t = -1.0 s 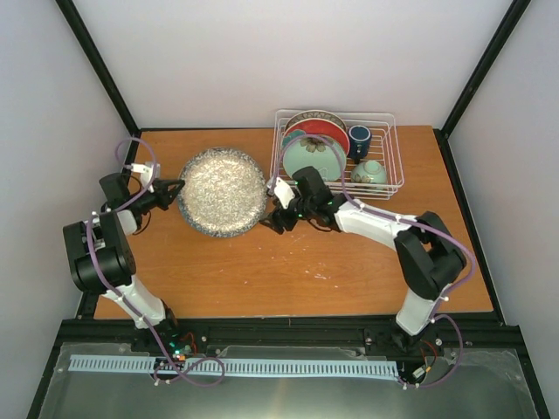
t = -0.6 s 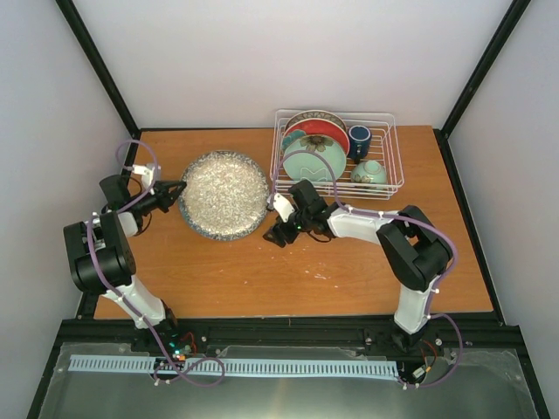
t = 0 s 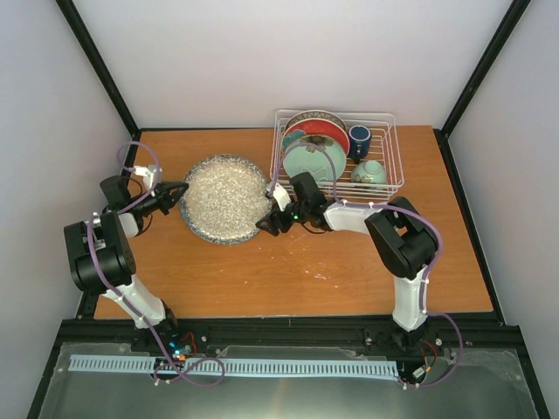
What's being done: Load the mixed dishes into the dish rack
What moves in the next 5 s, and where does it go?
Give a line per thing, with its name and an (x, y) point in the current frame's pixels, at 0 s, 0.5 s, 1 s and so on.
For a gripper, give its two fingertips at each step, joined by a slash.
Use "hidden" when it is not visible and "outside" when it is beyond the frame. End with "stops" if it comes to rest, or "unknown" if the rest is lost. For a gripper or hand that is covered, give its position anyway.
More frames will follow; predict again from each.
large speckled plate: (225, 199) (224, 202) (222, 203) (229, 199) (234, 192) (240, 177) (259, 162) (281, 148) (303, 134) (305, 147) (309, 150)
robot's left gripper: (186, 184)/(187, 185) (186, 185)/(187, 185) (186, 183)/(187, 184) (188, 176)/(191, 181) (187, 167)/(192, 174) (179, 150)/(185, 161) (171, 144)/(182, 154) (173, 148)/(182, 156) stops
robot's right gripper: (256, 225)/(268, 211) (247, 215)/(256, 204) (251, 210)/(253, 209) (257, 205)/(259, 204) (262, 198)/(264, 196) (271, 184)/(273, 182) (300, 159)/(302, 156) (322, 140)/(325, 137) (340, 136)/(342, 132) (338, 148)/(340, 144) (342, 147)/(344, 143)

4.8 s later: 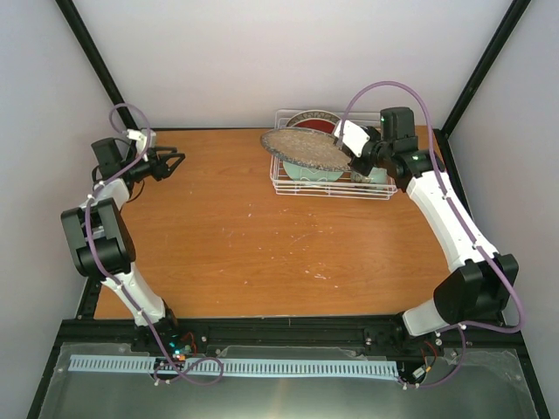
large speckled plate: (307, 150) (311, 151) (313, 153) (313, 158) (315, 160) (314, 158) (314, 156) (314, 152) stops
robot's left gripper: (176, 150)/(183, 156) (178, 151)/(185, 156) (180, 152)/(187, 157) (180, 154)/(187, 158) (181, 154)/(188, 158) (182, 155)/(188, 159) (182, 155)/(189, 160) (183, 156)/(190, 160) (182, 152)/(188, 157) (179, 140)/(186, 149) (177, 132)/(185, 145)
robot's right gripper: (342, 147)/(344, 144) (346, 149)/(348, 146) (343, 151)/(345, 148) (341, 155)/(342, 152) (340, 157)/(342, 154) (338, 158)/(340, 155) (330, 146)/(337, 136) (331, 139)/(343, 125) (341, 123)/(360, 105) (358, 137)/(383, 126) (366, 173)/(392, 170)

